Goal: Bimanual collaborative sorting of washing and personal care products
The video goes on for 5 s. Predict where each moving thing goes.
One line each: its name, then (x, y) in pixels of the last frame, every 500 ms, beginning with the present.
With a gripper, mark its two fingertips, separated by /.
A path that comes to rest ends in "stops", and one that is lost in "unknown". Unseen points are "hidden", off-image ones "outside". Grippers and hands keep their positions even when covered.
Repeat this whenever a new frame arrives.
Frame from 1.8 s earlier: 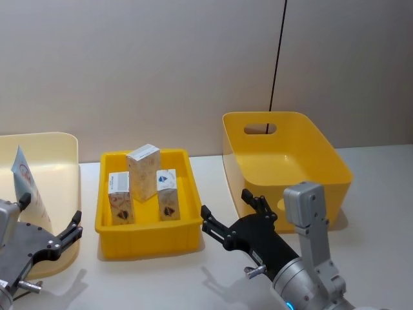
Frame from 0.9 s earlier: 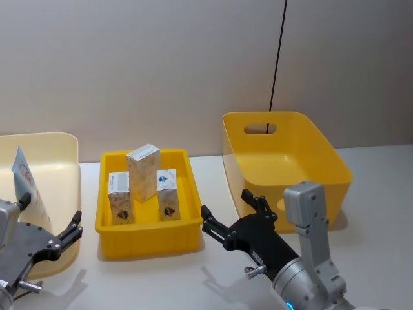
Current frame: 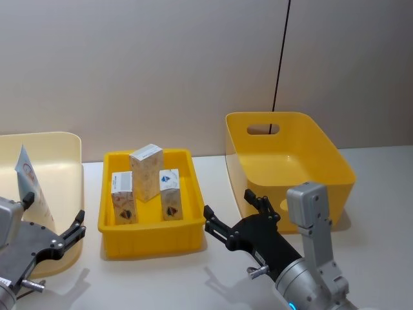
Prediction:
blue and white cosmetic tube: (31, 197) (31, 197) (31, 197) (31, 197) (31, 197) (29, 196) (26, 194) (25, 190) (29, 173) (37, 152) (64, 153)
robot's left gripper: (26, 192)/(75, 210) (17, 192)/(66, 208) outside/(48, 201) outside/(41, 194) outside/(42, 183) outside/(43, 177) (10, 173)/(35, 174) (16, 174)/(28, 174) (21, 155)/(32, 156) (25, 124)/(36, 125) (58, 125)/(68, 129)

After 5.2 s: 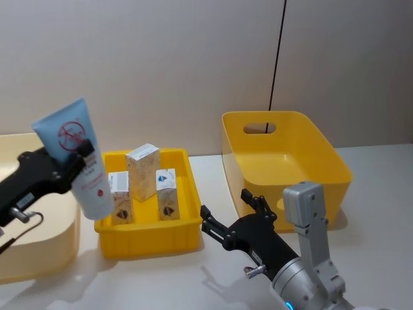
blue and white cosmetic tube: (79, 159) (103, 170) (117, 177) (121, 179) (125, 179) (125, 179) (125, 180) (124, 181) (123, 183) (121, 184) (127, 182)
robot's left gripper: (78, 134)/(87, 139) (107, 146)/(115, 152) (118, 151)/(127, 158) (122, 153)/(130, 159) (123, 153)/(131, 160) (123, 153)/(131, 160) (123, 153)/(131, 160) (123, 153)/(131, 160) (123, 153)/(131, 160) (120, 148)/(138, 163) (114, 144)/(144, 170)
robot's right gripper: (204, 210)/(243, 193) (204, 210)/(243, 193) (202, 211)/(242, 193) (186, 209)/(224, 188) (156, 203)/(192, 178) (128, 216)/(163, 186) (109, 223)/(144, 191) (98, 220)/(128, 190) (95, 216)/(121, 191) (95, 215)/(118, 192) (102, 211)/(122, 192)

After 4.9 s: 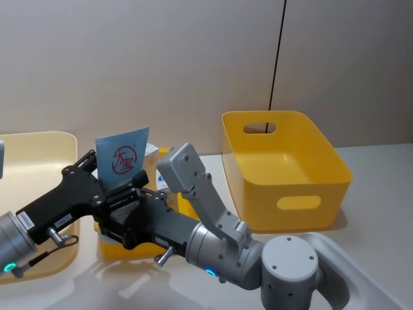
blue and white cosmetic tube: (121, 184) (152, 175) (209, 153) (268, 115) (310, 99) (305, 112) (300, 124) (294, 138) (284, 157) (269, 181) (274, 188)
robot's right gripper: (98, 213)/(118, 193) (133, 198)/(151, 182) (189, 170)/(208, 158) (243, 125)/(265, 116) (284, 107)/(307, 101) (293, 120)/(315, 114) (287, 135)/(307, 129) (277, 151)/(297, 145) (269, 160)/(299, 150) (264, 164)/(302, 152) (264, 159)/(302, 147)

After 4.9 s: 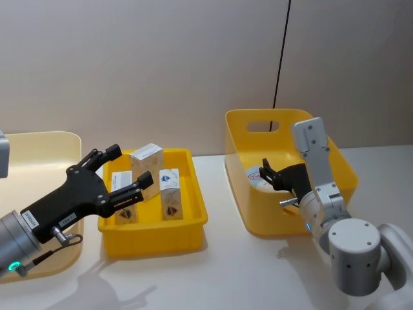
robot's left gripper: (113, 143)/(144, 170) (113, 143)/(144, 170) (112, 145)/(143, 171) (98, 159)/(133, 182) (77, 173)/(117, 194) (53, 184)/(97, 203) (28, 192)/(77, 210) stops
robot's right gripper: (264, 162)/(302, 150) (265, 142)/(306, 130) (266, 114)/(310, 104) (258, 123)/(301, 112) (232, 164)/(273, 151) (206, 206)/(246, 190) (203, 211)/(243, 193) (197, 208)/(236, 190) (183, 198)/(221, 178) (168, 193)/(206, 174) (154, 193)/(191, 175)

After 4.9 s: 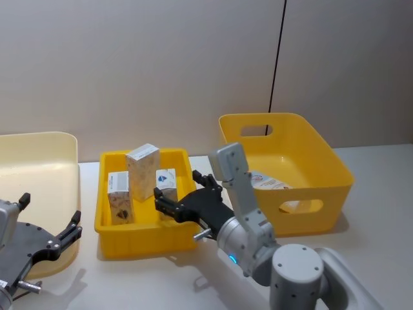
small carton with blue logo: (168, 194) (168, 194) (168, 194) (171, 194) (172, 190) (177, 176) (194, 142) (229, 111) (268, 104) (290, 122) (284, 140)
robot's right gripper: (157, 193)/(194, 175) (145, 196)/(181, 179) (146, 196)/(182, 179) (153, 192)/(182, 179) (162, 188)/(177, 182) (165, 172)/(180, 166) (177, 134)/(194, 129) (220, 94)/(237, 91) (261, 95)/(280, 93) (281, 114)/(299, 112) (277, 133)/(295, 132)

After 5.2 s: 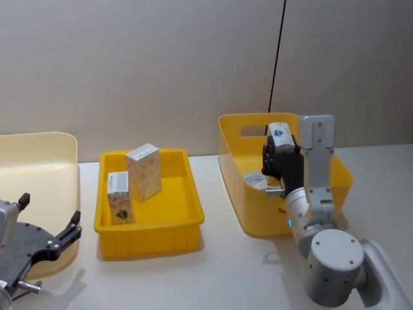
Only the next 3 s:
small carton with blue logo: (279, 148) (274, 181) hidden hidden hidden hidden hidden
robot's right gripper: (273, 140)/(290, 139) (262, 150)/(286, 148) (252, 154)/(292, 150) (248, 144)/(289, 140) (240, 128)/(282, 124) (231, 150)/(273, 142) (211, 193)/(251, 179)

